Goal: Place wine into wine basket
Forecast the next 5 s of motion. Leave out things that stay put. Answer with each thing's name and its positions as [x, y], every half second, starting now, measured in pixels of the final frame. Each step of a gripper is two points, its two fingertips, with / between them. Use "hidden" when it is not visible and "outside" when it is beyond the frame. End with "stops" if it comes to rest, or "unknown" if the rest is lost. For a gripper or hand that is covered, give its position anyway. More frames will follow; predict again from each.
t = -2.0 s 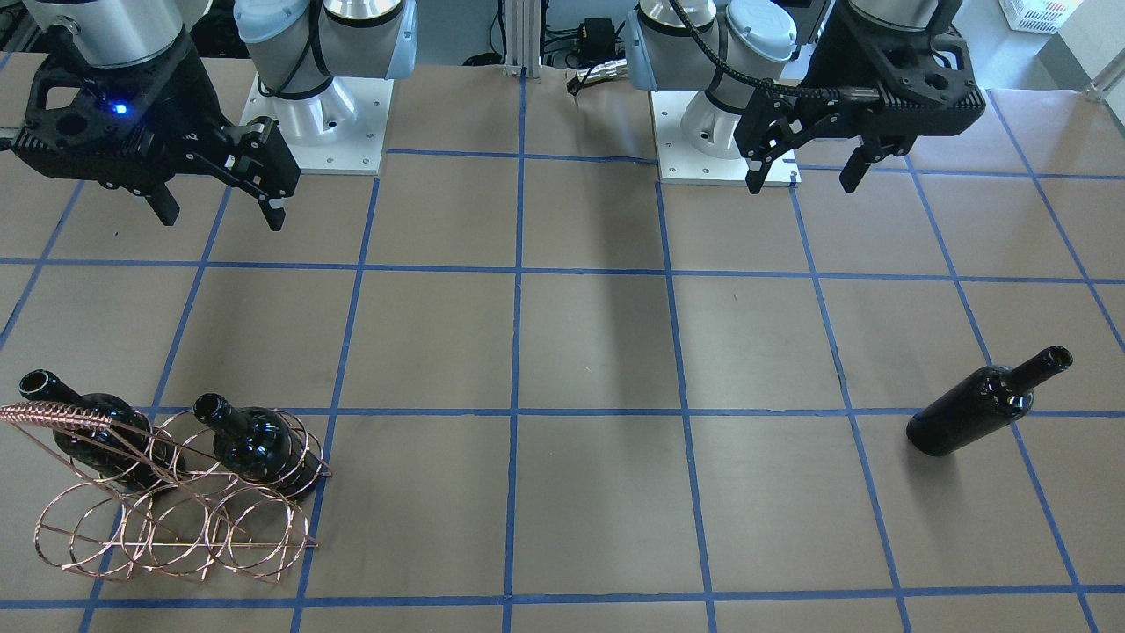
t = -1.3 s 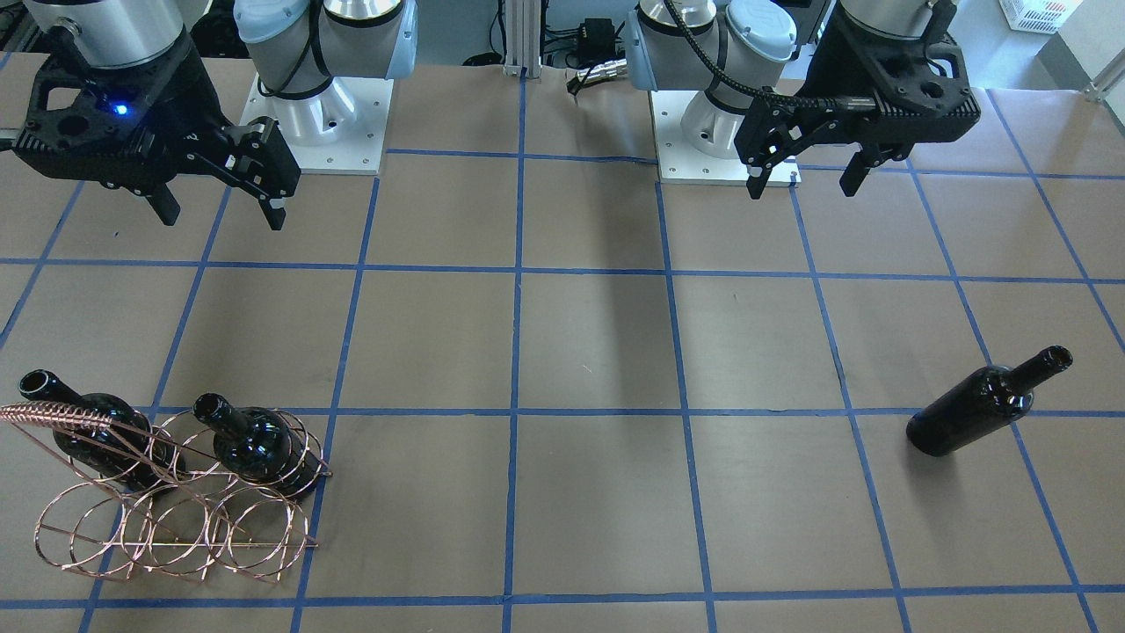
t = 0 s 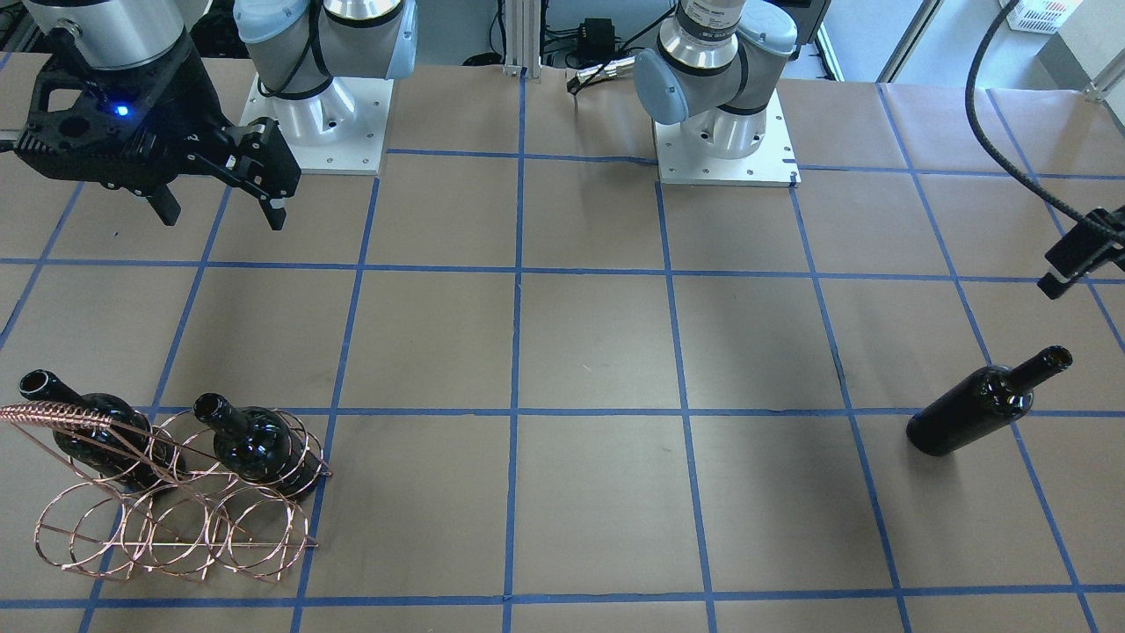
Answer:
dark wine bottle: [981, 404] [981, 404] [981, 404] [981, 404] [981, 404] [981, 404] [981, 404] [981, 404] [890, 372] [792, 338] [695, 303]
robot's left gripper: [1122, 270]/[1052, 292] outside/[1076, 335] [1117, 359]/[1045, 359] [1085, 364]/[1025, 364] [1077, 363]/[1010, 369] [1069, 368]/[1000, 376] [1059, 373]/[1003, 380] [1041, 375]/[1016, 378] [1039, 361]/[1014, 364] [940, 323]/[914, 326] [741, 258]/[714, 261]

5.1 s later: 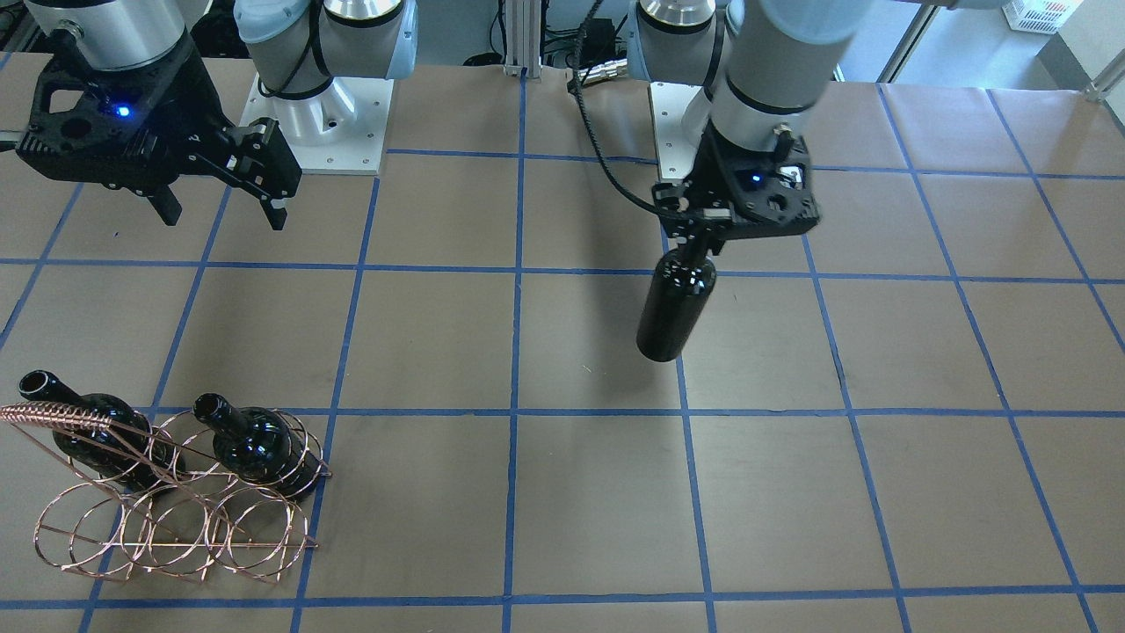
dark wine bottle: [678, 297] [609, 266] [601, 258] stops
robot's left gripper: [713, 249]/[686, 252] [623, 215]/[597, 217] [616, 217]/[591, 219] [621, 212]/[596, 213] [632, 214]/[608, 216] [627, 214]/[603, 215] [626, 216]/[602, 217] [624, 219]/[601, 220] [637, 217]/[593, 219] [681, 211]/[607, 215] [876, 206]/[793, 211]

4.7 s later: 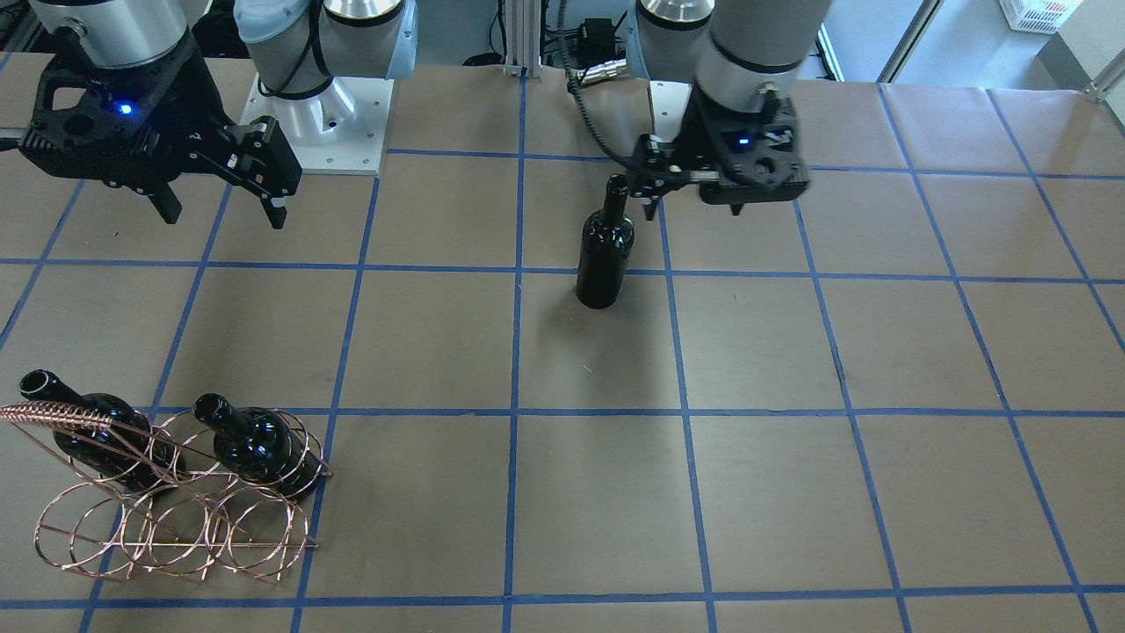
dark wine bottle: [605, 251] [605, 251] [605, 251] [605, 251] [605, 251] [605, 251] [605, 251] [605, 251] [601, 252] [565, 250] [431, 239]
robot's left gripper: [729, 211]/[652, 215] [934, 192]/[846, 196] [975, 186]/[882, 190] [967, 181]/[874, 183] [959, 177]/[867, 180] [952, 172]/[861, 174] [949, 170]/[859, 172] [945, 168]/[856, 171] [945, 165]/[855, 168] [944, 164]/[854, 167] [922, 166]/[835, 170]
robot's right gripper: [272, 223]/[171, 217] [271, 211]/[171, 200] [404, 186]/[311, 177] [531, 174]/[450, 167] [606, 180]/[526, 179] [643, 188]/[571, 184] [642, 206]/[574, 203] [635, 208]/[574, 207] [615, 212]/[591, 212] [607, 210]/[582, 209] [495, 176]/[465, 175]

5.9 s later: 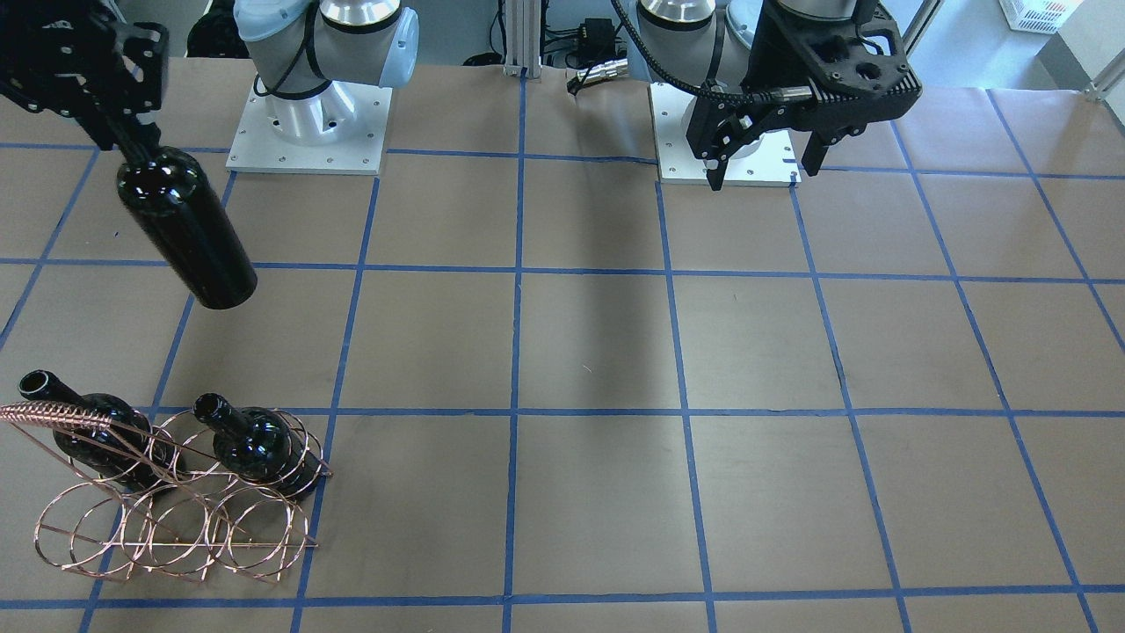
dark wine bottle: [181, 218] [161, 275] [140, 332] [120, 389] [128, 403] [141, 412] [158, 420] [174, 428] stops
robot's left gripper: [807, 174]/[719, 187] [859, 206]/[768, 220] [848, 206]/[761, 216] [829, 212]/[741, 212] [822, 214]/[735, 212] stops
robot's right gripper: [146, 140]/[106, 141] [44, 203]/[0, 204] [41, 268]/outside [59, 328]/[16, 332] [72, 353]/[30, 357] [87, 356]/[46, 361] [100, 371]/[61, 375] [118, 390]/[80, 395] [136, 410]/[101, 414] [146, 405]/[83, 412] [127, 319]/[13, 325]

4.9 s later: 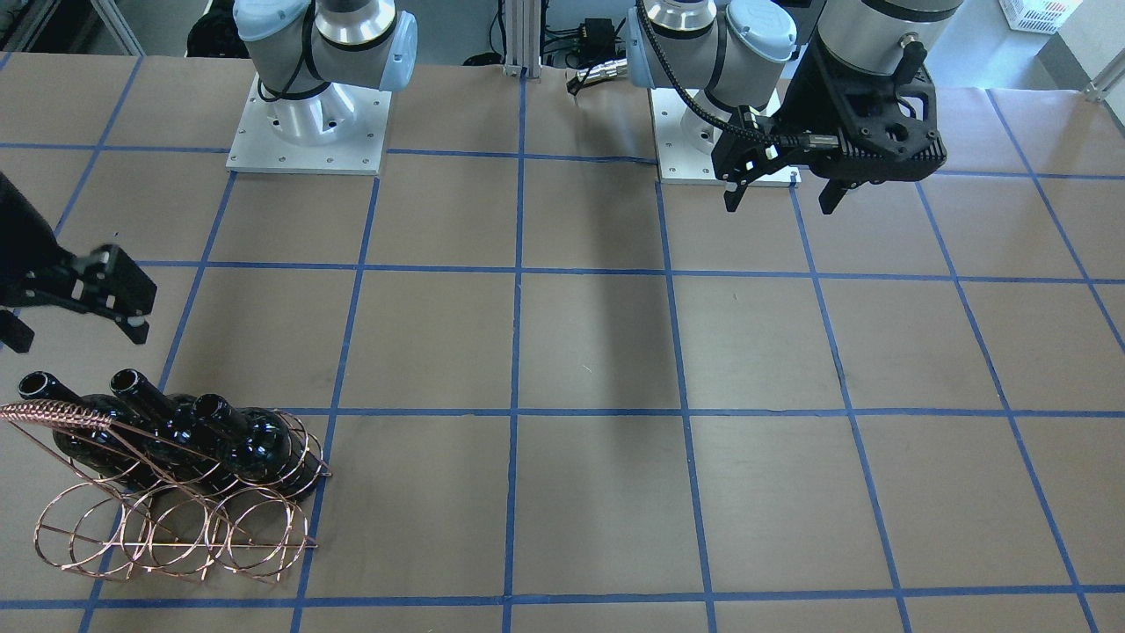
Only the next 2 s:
robot's right gripper: [129, 338]/[19, 345] [159, 174]/[40, 175] [301, 157]/[198, 156] [332, 170]/[240, 170] [324, 192]/[224, 192]

